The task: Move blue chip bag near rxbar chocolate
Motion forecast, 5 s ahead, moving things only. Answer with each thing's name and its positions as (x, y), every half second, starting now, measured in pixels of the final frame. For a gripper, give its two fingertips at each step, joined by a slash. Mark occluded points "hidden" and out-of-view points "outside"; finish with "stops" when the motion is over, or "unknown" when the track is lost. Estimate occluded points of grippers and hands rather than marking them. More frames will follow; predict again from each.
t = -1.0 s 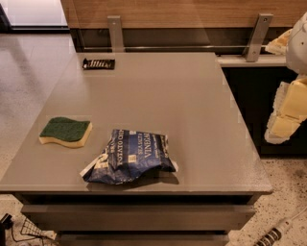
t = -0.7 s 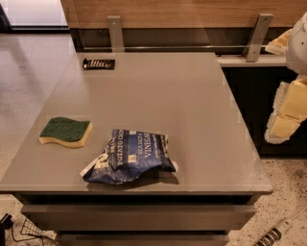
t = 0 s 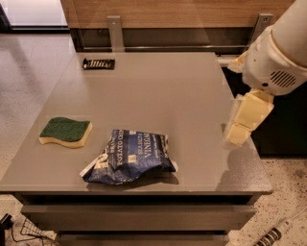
blue chip bag: (130, 157) (130, 157) (130, 157) (128, 155) (125, 150) (124, 150) (123, 152) (127, 147) (137, 132) (150, 106) (160, 84)
robot gripper with yellow fingers: (233, 145)/(229, 68) (193, 155)/(199, 81) (155, 164)/(168, 97) (144, 173)/(156, 118) (140, 172)/(150, 132) (140, 169)/(147, 145) (141, 167)/(146, 153) (144, 161)/(149, 148) (153, 145)/(157, 132) (165, 118)/(168, 107) (172, 94)/(175, 84)

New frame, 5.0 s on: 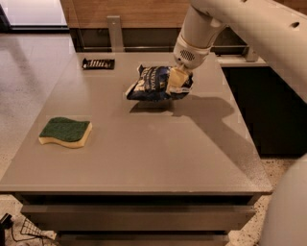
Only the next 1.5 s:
blue chip bag: (160, 84) (160, 66) (155, 52) (146, 50)
robot gripper with yellow fingers: (172, 94)/(175, 84) (170, 76)/(172, 67) (163, 64)/(165, 56) (153, 62)/(156, 54)

